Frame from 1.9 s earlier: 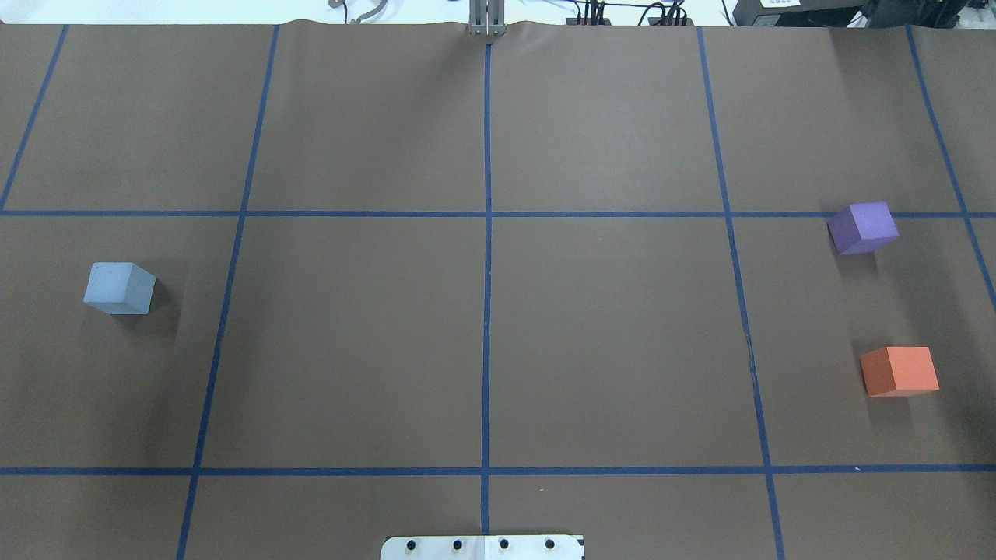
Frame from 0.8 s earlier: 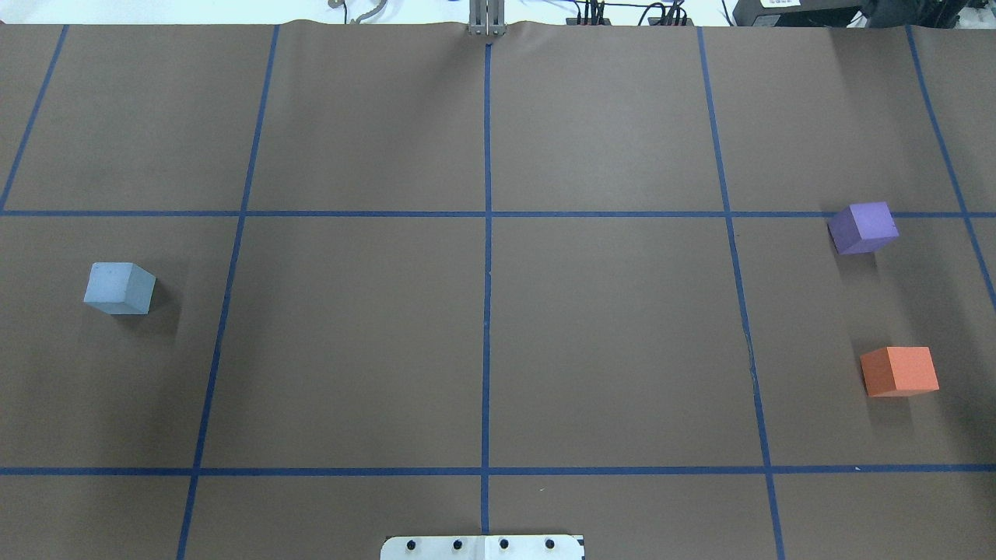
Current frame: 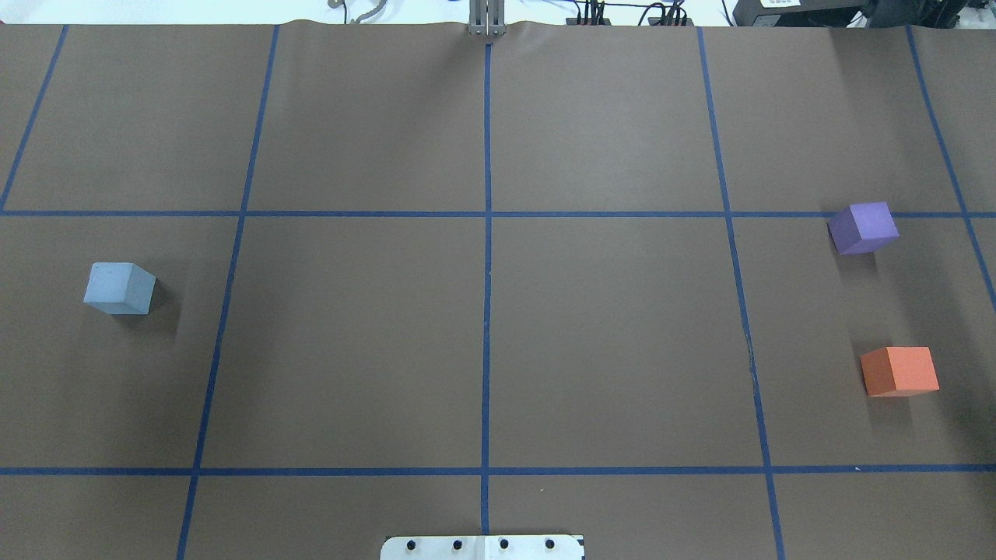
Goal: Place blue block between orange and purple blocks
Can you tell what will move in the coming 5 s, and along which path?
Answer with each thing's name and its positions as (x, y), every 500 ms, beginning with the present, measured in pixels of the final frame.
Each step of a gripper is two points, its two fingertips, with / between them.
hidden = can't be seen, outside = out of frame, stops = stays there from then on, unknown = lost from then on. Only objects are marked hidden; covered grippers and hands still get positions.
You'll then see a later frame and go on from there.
light blue block: (120, 288) (120, 288) (120, 288) (120, 288) (120, 288) (120, 288) (120, 288) (118, 291) (137, 273) (308, 231) (429, 239)
robot's left gripper: outside outside outside/(44, 216) (55, 267)/(119, 265) (65, 280)/(129, 281) (65, 285)/(127, 288) (79, 290)/(138, 295) (103, 294)/(142, 297) (121, 274)/(157, 273) (270, 224)/(309, 220) (429, 232)/(465, 228)

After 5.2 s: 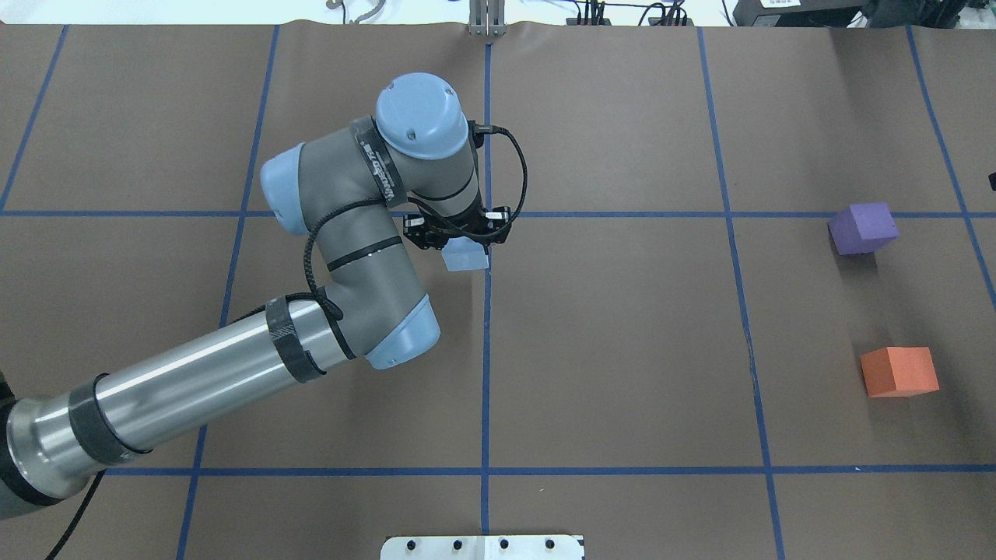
light blue block: (465, 249) (487, 279) (489, 282) (489, 282) (489, 282) (489, 282) (489, 282) (490, 283) (505, 273) (603, 228) (771, 196)
robot's left gripper: (449, 250)/(483, 248) (469, 285)/(504, 285) (457, 257)/(515, 255) (383, 170)/(443, 159) (221, 139)/(285, 138) (86, 129)/(154, 137) (63, 133)/(130, 142) (60, 135)/(128, 144) (60, 135)/(128, 144) (27, 134)/(94, 147) outside/(8, 154)
robot's right gripper: (991, 184)/outside (907, 142)/(967, 151) (815, 77)/(890, 92) (652, 125)/(736, 138) (488, 204)/(562, 209) (455, 251)/(517, 252) (463, 271)/(521, 270) (465, 285)/(519, 283) (470, 287)/(505, 288) (568, 224)/(611, 225) (799, 172)/(843, 169)

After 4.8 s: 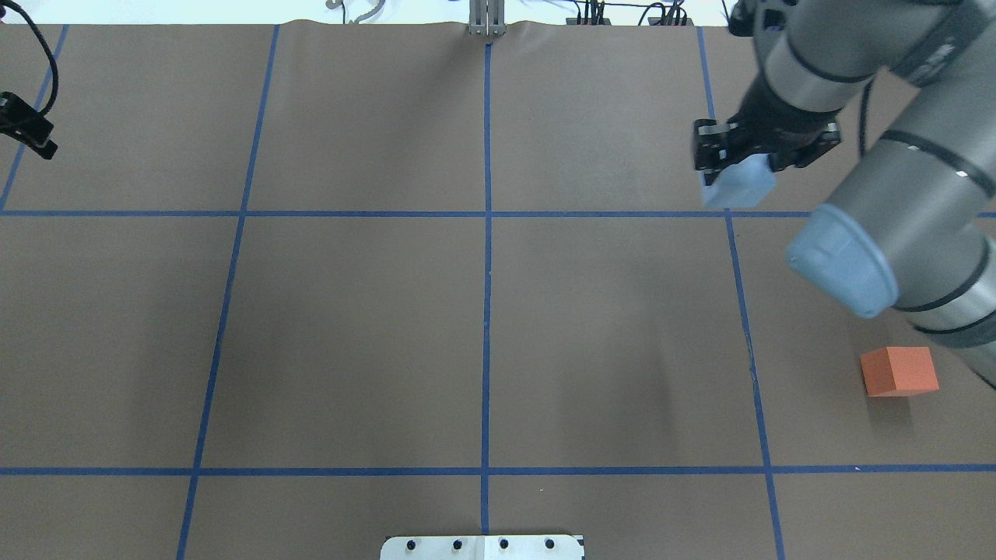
light blue block: (739, 180) (809, 214) (880, 248) (917, 283) (897, 293) (882, 296) stops
robot's left gripper: outside/(51, 152) outside outside outside outside outside outside outside outside outside outside
robot's right gripper: (697, 183)/(742, 181) (880, 200)/(921, 197) (920, 248)/(958, 245) (895, 284)/(931, 281) (875, 295)/(910, 292) (859, 298)/(893, 294) (856, 300)/(889, 296) (857, 290)/(900, 285) (893, 235)/(955, 233) outside outside

